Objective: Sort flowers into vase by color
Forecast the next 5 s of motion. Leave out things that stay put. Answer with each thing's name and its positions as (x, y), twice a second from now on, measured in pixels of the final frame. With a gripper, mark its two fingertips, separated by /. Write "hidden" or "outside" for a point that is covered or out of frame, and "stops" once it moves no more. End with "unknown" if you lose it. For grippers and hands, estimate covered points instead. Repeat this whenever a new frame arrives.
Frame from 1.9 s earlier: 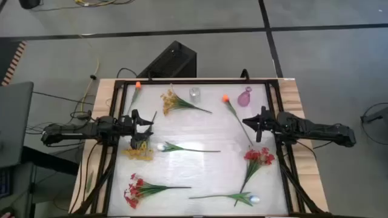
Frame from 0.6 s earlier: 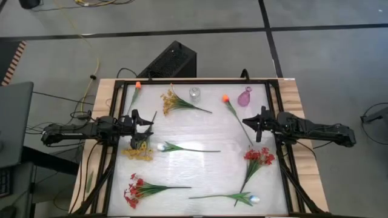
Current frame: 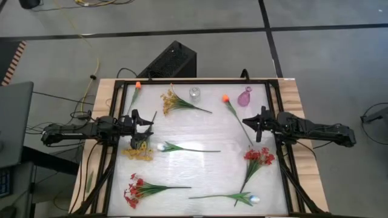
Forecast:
red flower bunch: (256, 165) (256, 165) (256, 165) (256, 165) (256, 165) (256, 165) (256, 165) (247, 142) (232, 103) (245, 85) (257, 66)
robot's left gripper: (154, 124)/(154, 133) (153, 122)/(153, 131) (152, 119)/(153, 127) (160, 118)/(161, 127) (167, 121)/(168, 131) (167, 125)/(167, 134) stops
robot's right gripper: (242, 122)/(243, 120) (242, 122)/(243, 120) (244, 113)/(245, 111) (238, 122)/(238, 121) (240, 168)/(241, 168) (246, 183)/(251, 182) (241, 182)/(252, 182) (235, 161)/(235, 161) (230, 114)/(231, 114) (246, 81)/(247, 81) (252, 71)/(253, 70)

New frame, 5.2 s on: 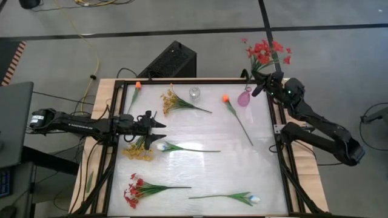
red flower bunch: (262, 59) (259, 64) (257, 69) (255, 74) stops
red flower bunch: (146, 190) (146, 190) (146, 190) (146, 190) (146, 190) (146, 190) (146, 190) (146, 190) (147, 192) (149, 193) (173, 163)
robot's right gripper: (252, 71)/(253, 71) (254, 70)/(254, 70) (252, 75)/(252, 75) (250, 85)/(254, 82) (246, 102)/(251, 97) (229, 147)/(230, 140) (190, 184)/(189, 173) (156, 193)/(155, 181) (154, 193)/(153, 182) (161, 192)/(161, 190) (173, 173)/(173, 172)

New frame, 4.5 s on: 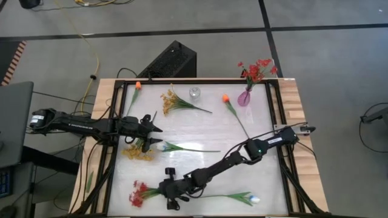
red flower bunch: (149, 193) (173, 163) (198, 133) (222, 104) (227, 76) (194, 111) (170, 122) (168, 124) (168, 124) (170, 123) (171, 122)
robot's left gripper: (163, 132)/(163, 140) (162, 130)/(163, 138) (161, 126)/(163, 134) (161, 121)/(163, 128) (162, 120)/(164, 128) (173, 125)/(172, 135) (184, 128)/(183, 138) (187, 129)/(186, 139) (186, 135)/(186, 135) (174, 127)/(174, 127) (173, 127)/(173, 127)
robot's right gripper: (161, 192)/(161, 190) (173, 173)/(173, 172) (203, 145)/(203, 144) (223, 105)/(224, 104) (226, 84)/(226, 83) (194, 114)/(194, 113) (173, 126)/(173, 126) (173, 127)/(173, 126) (173, 128)/(173, 126) (169, 129)/(170, 120) (168, 130)/(170, 117)

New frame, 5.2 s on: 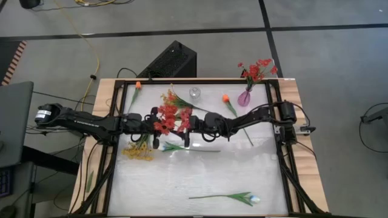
red flower bunch: (172, 121) (168, 121) (196, 103) (233, 84) (242, 78) (243, 74) (245, 71) (248, 69) (254, 68) (256, 70) (247, 66)
robot's left gripper: (174, 128)/(174, 128) (174, 126)/(174, 127) (167, 122)/(168, 128) (168, 121)/(169, 127) (167, 119)/(169, 125) stops
robot's right gripper: (168, 130)/(170, 118) (169, 126)/(169, 123) (195, 110)/(195, 110) (237, 89)/(237, 89) (246, 81)/(246, 81) (246, 78)/(247, 78) (245, 80)/(246, 80) (245, 80)/(248, 79) (249, 78)/(255, 76) (249, 79)/(255, 78) (248, 86)/(253, 83)

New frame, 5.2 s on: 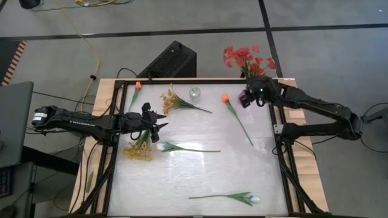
robot's right gripper: (242, 91)/(247, 88) (224, 82)/(227, 80) (235, 69)/(235, 69) (247, 69)/(248, 69) (229, 83)/(229, 83) (232, 67)/(233, 67) (245, 79)/(245, 79) (241, 85)/(241, 85) (247, 72)/(247, 72) (249, 62)/(249, 62) (247, 57)/(247, 57)

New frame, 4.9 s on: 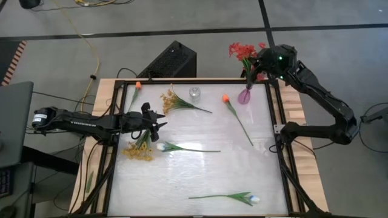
red flower bunch: (246, 59) (247, 54) (247, 54) (247, 54) (247, 53) (250, 62) (249, 65) (249, 68) stops
robot's left gripper: (165, 117)/(167, 122) (166, 117)/(168, 122) (166, 116)/(168, 122) (166, 116)/(168, 122) (166, 117)/(168, 123) (166, 117)/(168, 123) (166, 117)/(167, 123) (166, 117)/(167, 123) (166, 119)/(167, 125) (166, 125)/(167, 131) (166, 128)/(166, 134)
robot's right gripper: (248, 59)/(248, 58) (248, 59)/(248, 59) (248, 73)/(248, 73) (251, 54)/(251, 54) (247, 54)/(247, 54) (251, 72)/(251, 71) (246, 81)/(246, 81) (251, 71)/(252, 71) (237, 82)/(237, 82) (232, 130)/(233, 130) (234, 122)/(237, 120)

